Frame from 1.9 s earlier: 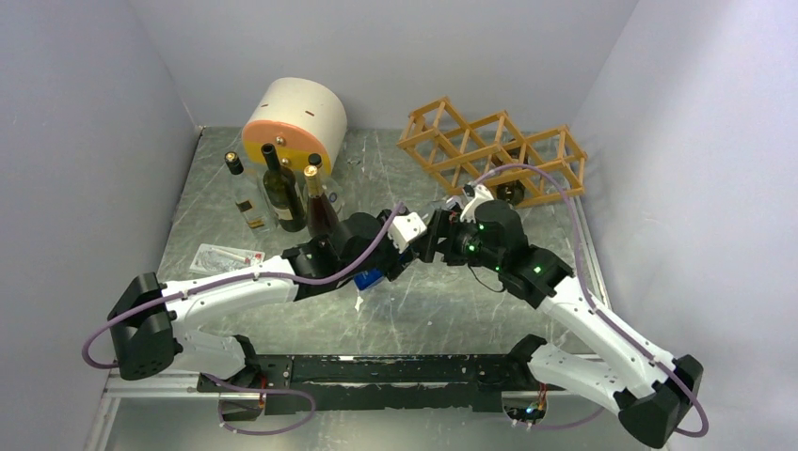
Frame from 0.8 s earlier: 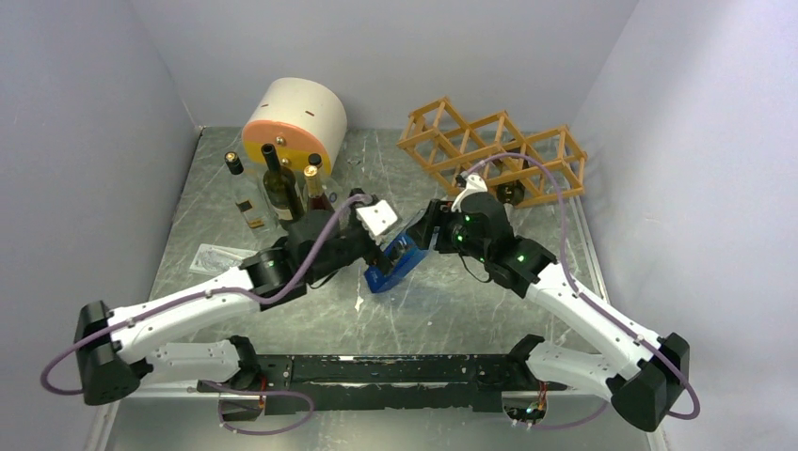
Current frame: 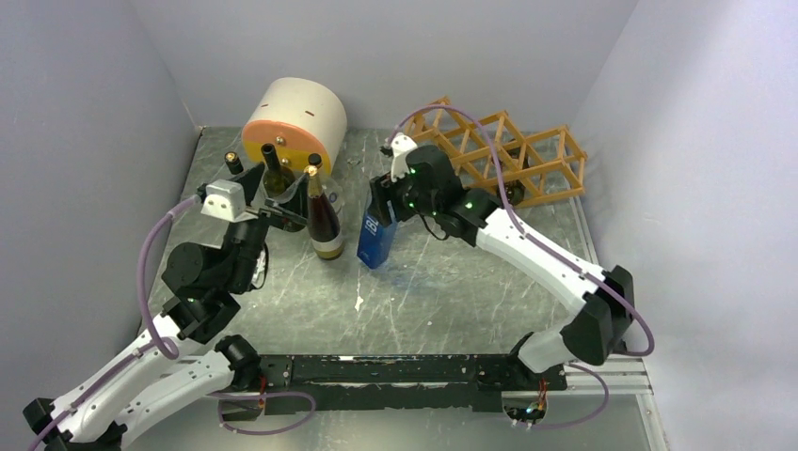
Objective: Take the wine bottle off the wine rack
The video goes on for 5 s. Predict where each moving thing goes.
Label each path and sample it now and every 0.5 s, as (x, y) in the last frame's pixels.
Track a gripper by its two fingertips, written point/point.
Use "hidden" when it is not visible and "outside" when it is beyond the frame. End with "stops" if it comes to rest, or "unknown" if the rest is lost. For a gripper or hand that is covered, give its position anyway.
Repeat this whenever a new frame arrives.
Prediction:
blue square glass bottle: (378, 229) (359, 219) (354, 223) stops
dark wine bottle with brown label: (509, 184) (509, 184) (509, 184) (509, 184) (509, 184) (509, 184) (509, 184) (508, 182) (507, 181) (507, 192) (505, 208)
robot's right gripper: (371, 209)/(393, 196) (346, 204)/(361, 184) (339, 214)/(352, 193) (338, 209)/(361, 180) (391, 196)/(428, 170) (458, 211)/(500, 212) (497, 203)/(528, 218) (495, 201)/(513, 211) (499, 207)/(508, 212) (503, 217)/(512, 223) (503, 233)/(510, 240)

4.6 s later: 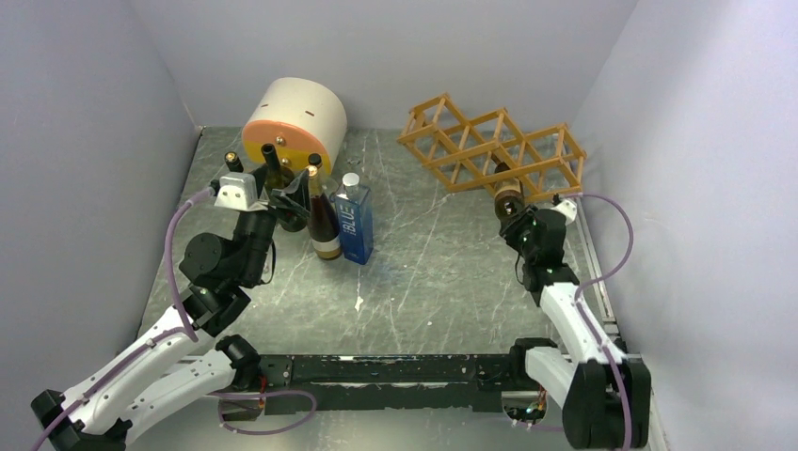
dark wine bottle with brown label: (507, 196) (505, 212) (501, 226) (490, 241) (473, 251) (445, 267) (439, 276) (442, 283) (440, 290) (433, 296) (403, 297)
wooden lattice wine rack: (493, 152) (488, 160) (484, 166) stops
robot's left gripper: (267, 162)/(305, 167) (272, 163)/(310, 168) (278, 164)/(315, 170) (275, 163)/(312, 169) (317, 165)/(348, 184) (397, 215)/(411, 257) (444, 277)/(442, 322) (473, 282)/(469, 324) (477, 285)/(476, 314) (466, 287)/(468, 314) (439, 276)/(442, 283)
robot's right gripper: (504, 220)/(513, 226) (503, 241)/(511, 247) (493, 255)/(500, 262) (489, 272)/(497, 278) (480, 277)/(488, 282) (469, 285)/(477, 288) (464, 294)/(472, 296) (467, 299)/(474, 300) (468, 303)/(476, 303) (465, 289)/(485, 288) (508, 251)/(544, 258)

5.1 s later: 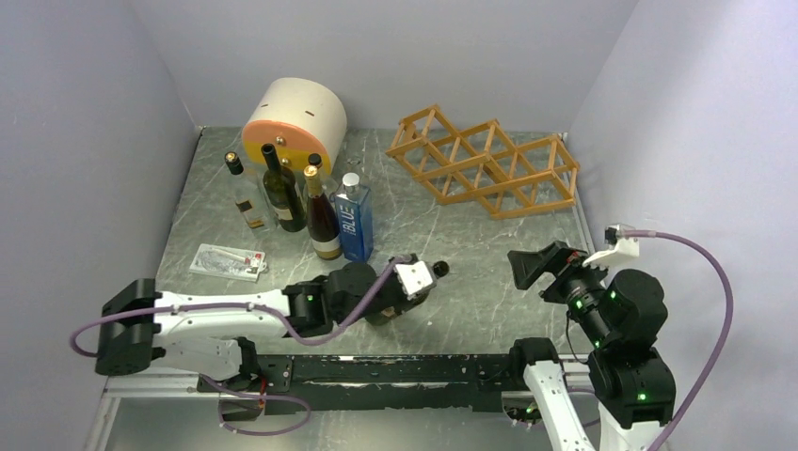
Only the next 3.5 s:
dark wine bottle with brown label: (398, 297) (356, 294) (311, 280) (290, 248) (284, 228) stops
robot's left gripper: (431, 272)/(435, 281) (370, 250)/(379, 257) (302, 234)/(313, 236) (265, 202)/(277, 201) (253, 189)/(265, 187) (271, 194)/(282, 193) (263, 193)/(297, 189) (231, 170)/(275, 164)
robot's right gripper: (512, 251)/(549, 259) (509, 259)/(545, 271) (505, 261)/(540, 272) (505, 261)/(540, 272) (505, 261)/(540, 272) (505, 262)/(540, 272) (504, 262)/(539, 272) (528, 227)/(570, 235)

